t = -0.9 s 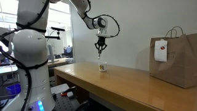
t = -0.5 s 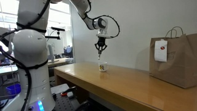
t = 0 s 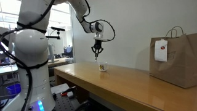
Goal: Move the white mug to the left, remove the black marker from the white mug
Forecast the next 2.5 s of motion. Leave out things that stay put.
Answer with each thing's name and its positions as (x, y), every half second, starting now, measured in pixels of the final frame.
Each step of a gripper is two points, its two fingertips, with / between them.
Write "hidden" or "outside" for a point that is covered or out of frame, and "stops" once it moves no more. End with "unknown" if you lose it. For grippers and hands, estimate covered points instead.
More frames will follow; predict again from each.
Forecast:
black marker: (96, 58) (95, 64) (94, 70) (94, 71) (94, 71) (94, 72)
gripper: (97, 57)/(96, 57) (91, 63)/(89, 63) (94, 68)/(92, 69) (94, 69)/(93, 69) (96, 69)/(92, 69) (96, 62)/(89, 62)

